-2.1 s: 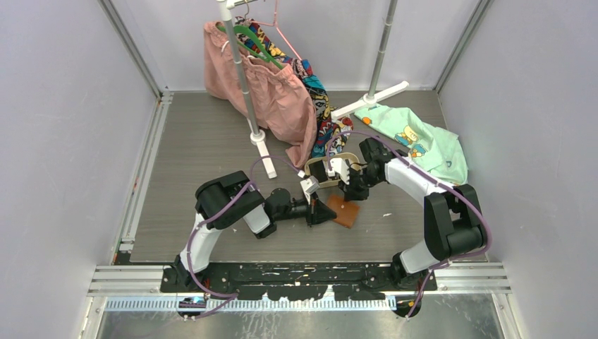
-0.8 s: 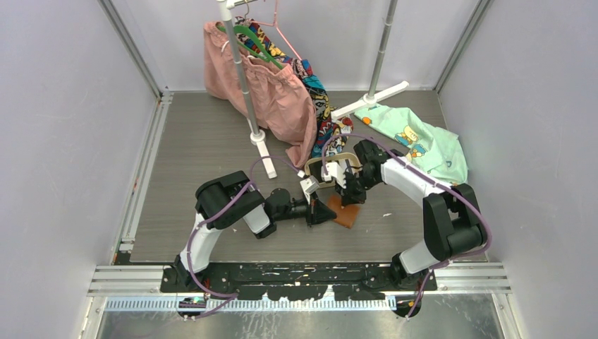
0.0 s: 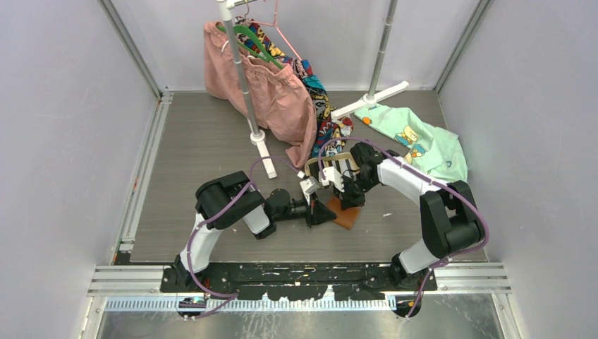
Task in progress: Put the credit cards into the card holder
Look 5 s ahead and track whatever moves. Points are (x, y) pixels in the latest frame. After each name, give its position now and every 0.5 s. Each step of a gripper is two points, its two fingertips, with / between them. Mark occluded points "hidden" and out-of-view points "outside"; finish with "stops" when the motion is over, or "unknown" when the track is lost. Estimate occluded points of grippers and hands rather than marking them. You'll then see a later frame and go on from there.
robot's right gripper: (341, 208)/(341, 208) (342, 210)/(342, 210) (344, 216)/(344, 215) (346, 207)/(346, 197) (346, 207)/(346, 202) (346, 202)/(346, 197) (345, 201)/(346, 196) (346, 199)/(346, 198) (344, 201)/(344, 201) (343, 206)/(343, 206) (343, 209)/(343, 209)

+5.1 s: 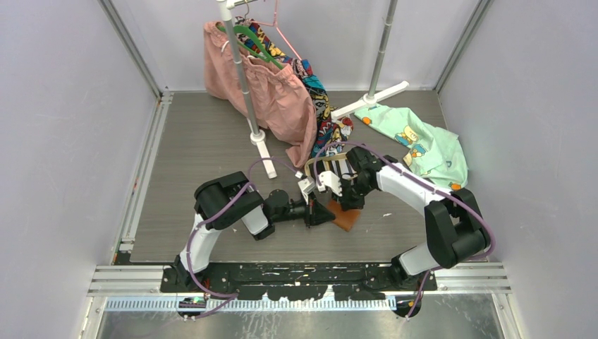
robot's left gripper: (335, 216)/(335, 217) (334, 217)/(335, 217) (334, 217)/(334, 217) (333, 217)/(333, 218) (331, 218)/(332, 219) (329, 219)/(330, 220) (328, 218)/(328, 218) (325, 216)/(325, 216) (321, 215)/(322, 216) (289, 168)/(310, 187) (250, 160)/(273, 178)
robot's right gripper: (343, 209)/(343, 209) (343, 211)/(343, 211) (343, 211)/(343, 211) (342, 211)/(342, 211) (343, 212)/(343, 212) (343, 213)/(343, 212) (342, 212)/(342, 212) (339, 211)/(339, 209) (347, 208)/(349, 194) (368, 147)/(396, 132) (379, 128)/(412, 123)

